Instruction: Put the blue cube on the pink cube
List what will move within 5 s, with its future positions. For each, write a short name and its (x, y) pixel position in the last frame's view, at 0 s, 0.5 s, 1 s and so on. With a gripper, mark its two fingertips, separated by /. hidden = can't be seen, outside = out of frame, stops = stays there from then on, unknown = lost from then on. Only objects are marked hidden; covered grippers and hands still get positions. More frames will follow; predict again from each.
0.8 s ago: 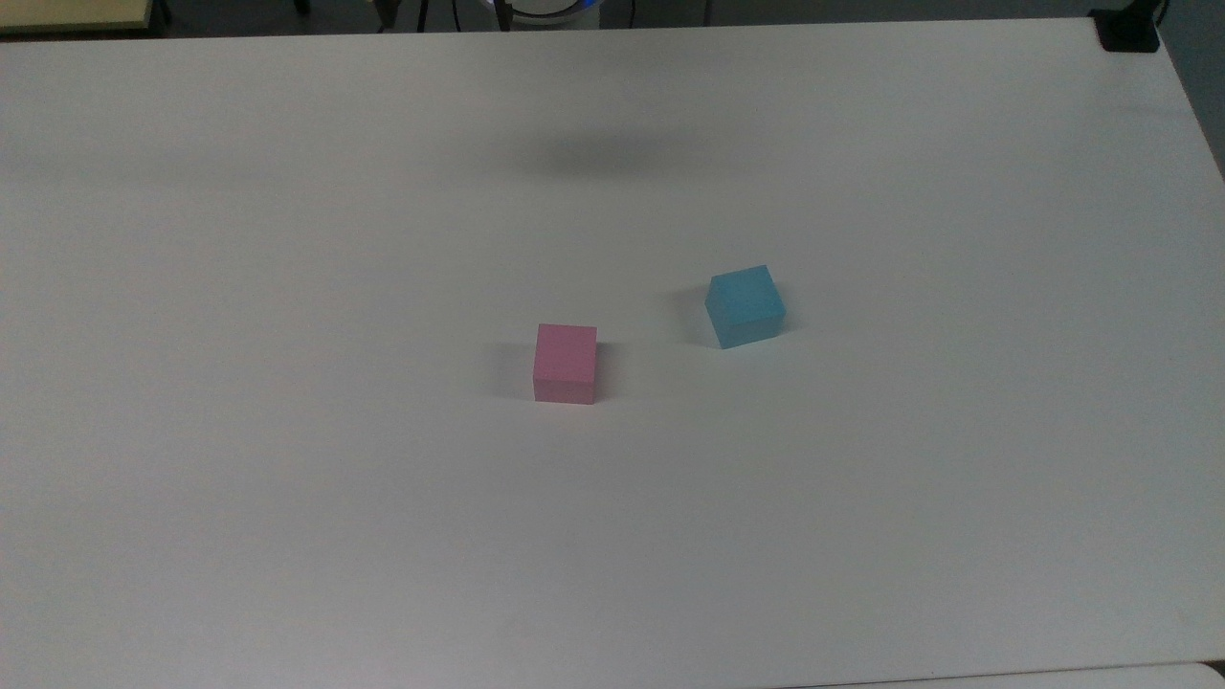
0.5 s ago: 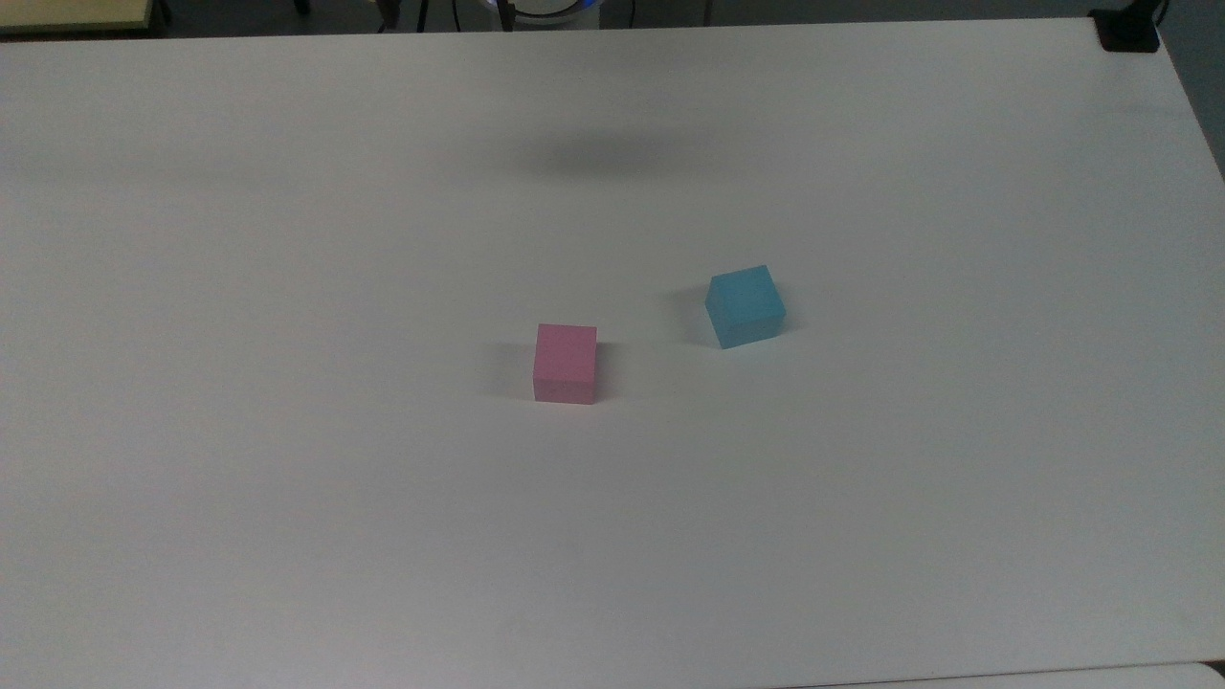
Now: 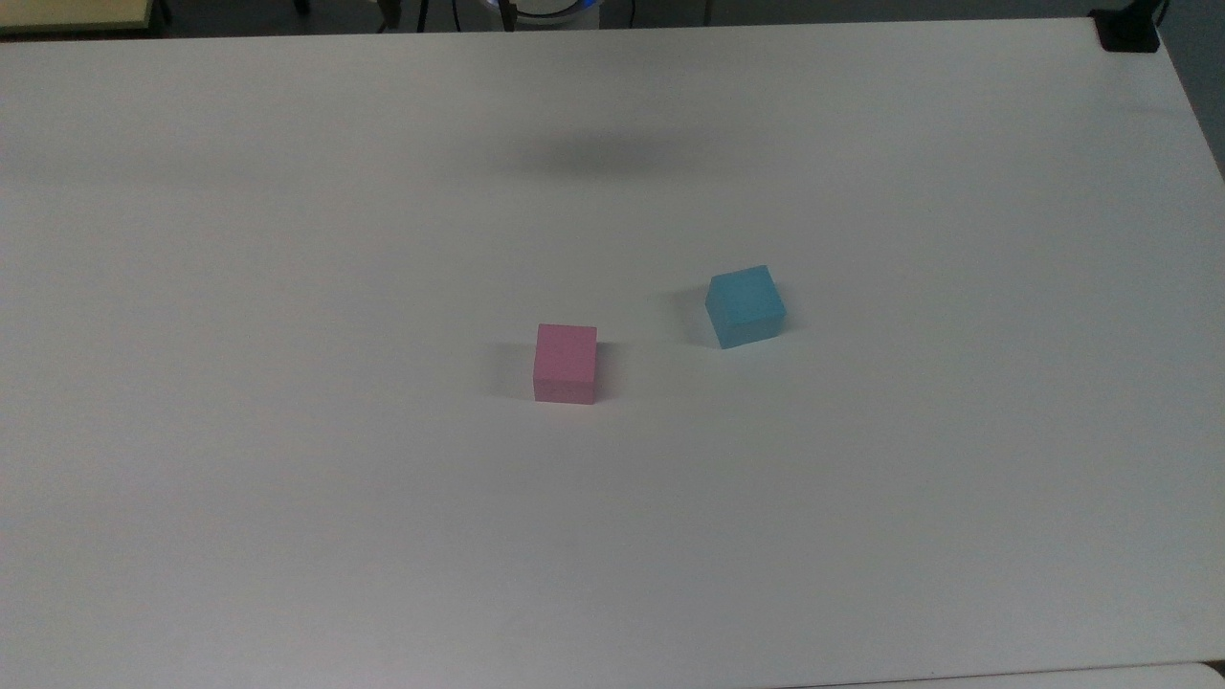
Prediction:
blue cube: (745, 306) (745, 306) (745, 306) (745, 306) (745, 306) (745, 307) (746, 316) (667, 328) (598, 312) (574, 310) (570, 314)
black two-finger gripper: (394, 25)/(511, 29) (414, 42)/(529, 37) (466, 79)/(576, 61) (584, 164)/(681, 133) (675, 254)/(765, 238) (700, 297)/(785, 291) (719, 318)/(785, 313) (635, 329)/(706, 323) (562, 312)/(635, 309) (538, 310)/(609, 310) (536, 314)/(605, 316)

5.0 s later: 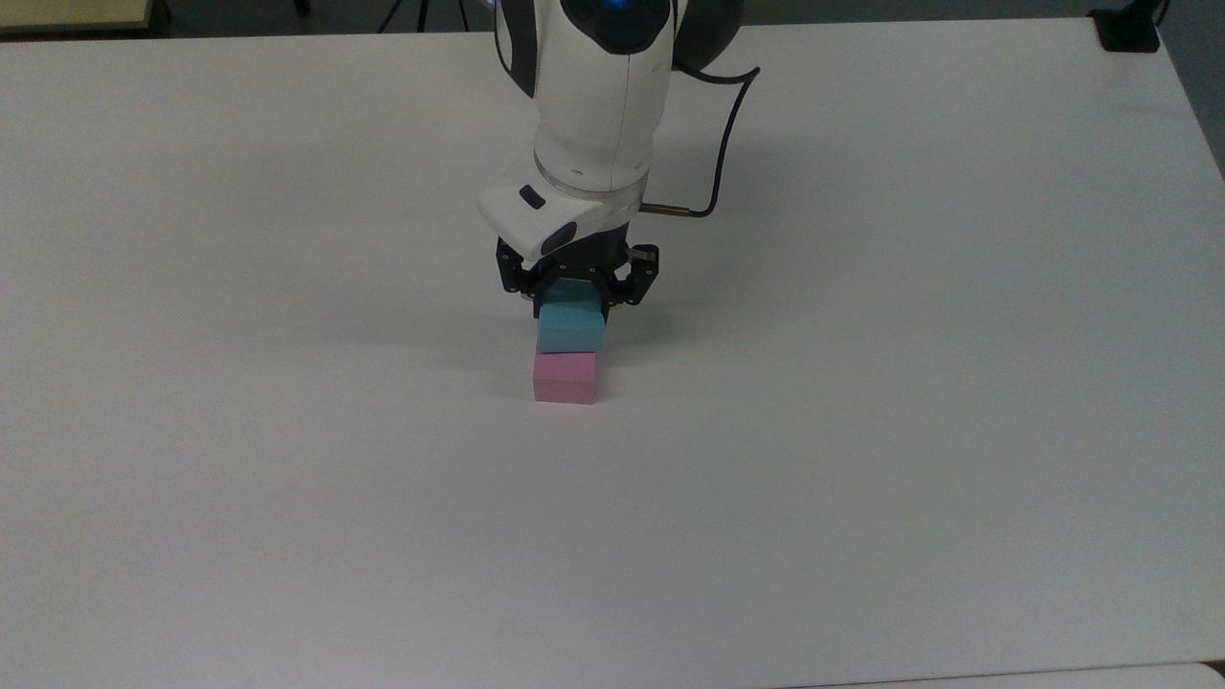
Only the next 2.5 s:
black two-finger gripper: (536, 314)/(605, 316) (527, 316)/(599, 323) (506, 298)/(598, 314) (471, 198)/(579, 224) (431, 36)/(545, 73) outside

